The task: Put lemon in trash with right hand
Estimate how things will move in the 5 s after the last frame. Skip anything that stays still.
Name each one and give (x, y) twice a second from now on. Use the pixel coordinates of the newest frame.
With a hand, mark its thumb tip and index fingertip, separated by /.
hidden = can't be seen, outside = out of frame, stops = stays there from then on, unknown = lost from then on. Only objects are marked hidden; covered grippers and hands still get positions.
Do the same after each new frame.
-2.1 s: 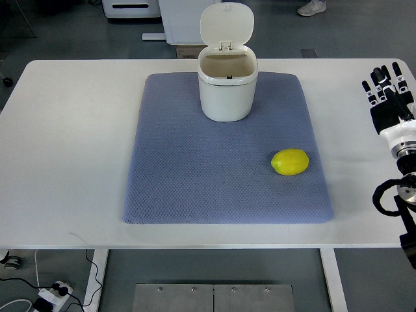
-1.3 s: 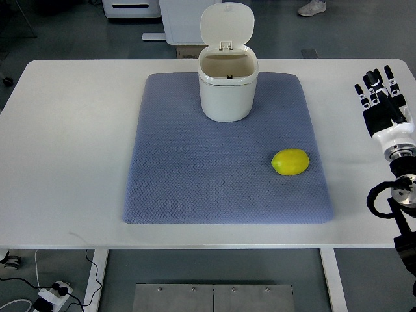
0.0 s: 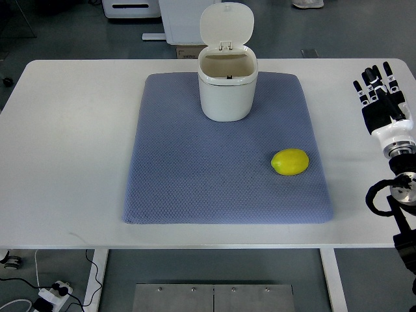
black and white five-fingered robot hand: (368, 69)/(385, 62) (365, 70)/(382, 63) (352, 81)/(371, 65) (337, 97)/(356, 67) (336, 102)/(348, 63) (347, 96)/(356, 60) (340, 104)/(343, 63) (339, 119)/(334, 69) (342, 136)/(325, 80) (339, 131)/(322, 78) (337, 130)/(319, 79)

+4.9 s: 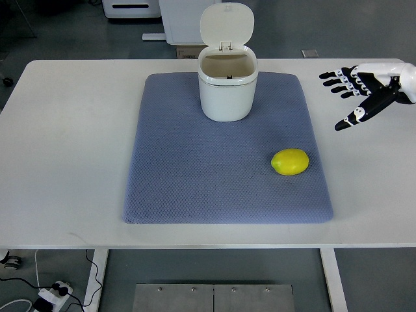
yellow lemon: (290, 162) (290, 162) (290, 162) (290, 162) (290, 162) (290, 163) (292, 167) (292, 168) (293, 164) (295, 140) (292, 89)
black and white five-fingered robot hand: (336, 128)/(320, 77) (339, 138)/(316, 86) (325, 160)/(292, 111) (315, 162)/(282, 116) (310, 167)/(276, 124) (304, 173)/(270, 134) (299, 178)/(271, 150) (295, 179)/(274, 160) (294, 176)/(277, 159) (294, 151)/(280, 134) (289, 99)/(277, 79)

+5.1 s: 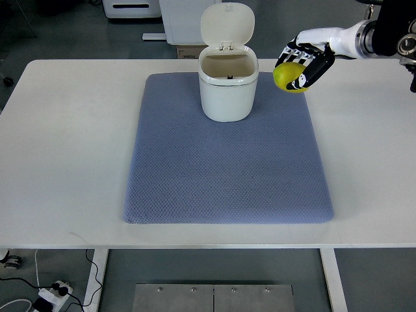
yellow lemon: (291, 77) (268, 44) (246, 37) (235, 44) (230, 46) (231, 51) hidden hidden hidden hidden hidden
black and white five-fingered robot hand: (287, 87)/(276, 67) (260, 50)/(256, 27) (238, 40)/(238, 19) (226, 46)/(230, 25) (221, 48)/(227, 28) (221, 52)/(227, 33) (223, 55)/(227, 35) (225, 56)/(226, 36) (239, 49)/(237, 35) (276, 43)/(274, 26) (314, 44)/(326, 17)

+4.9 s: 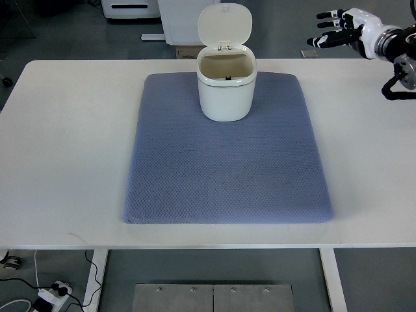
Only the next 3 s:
black and white five-fingered robot hand: (307, 42)/(317, 16) (335, 51)/(356, 19) (348, 58)/(371, 29) (353, 58)/(376, 33) (359, 54)/(385, 32) (353, 72)/(378, 56) (350, 89)/(371, 82)

